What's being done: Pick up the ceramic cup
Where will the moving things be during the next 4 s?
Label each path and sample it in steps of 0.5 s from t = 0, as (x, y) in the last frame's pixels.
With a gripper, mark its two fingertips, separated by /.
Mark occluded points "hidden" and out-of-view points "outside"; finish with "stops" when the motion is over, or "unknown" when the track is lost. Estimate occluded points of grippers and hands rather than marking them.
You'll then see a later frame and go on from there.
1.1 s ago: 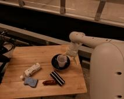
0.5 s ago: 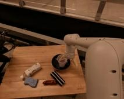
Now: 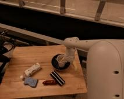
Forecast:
white ceramic cup: (61, 61) (62, 63) (61, 63) (60, 62) (59, 61) (59, 60) (58, 59) (58, 59) (58, 58)
robot's right gripper: (62, 64)/(75, 70) (63, 66)/(68, 69) (63, 65)/(64, 65) (64, 66)/(64, 66) (64, 63)/(64, 63) (63, 61)/(64, 62) (63, 60)/(64, 61) (63, 60)/(63, 60) (62, 59)/(63, 59)

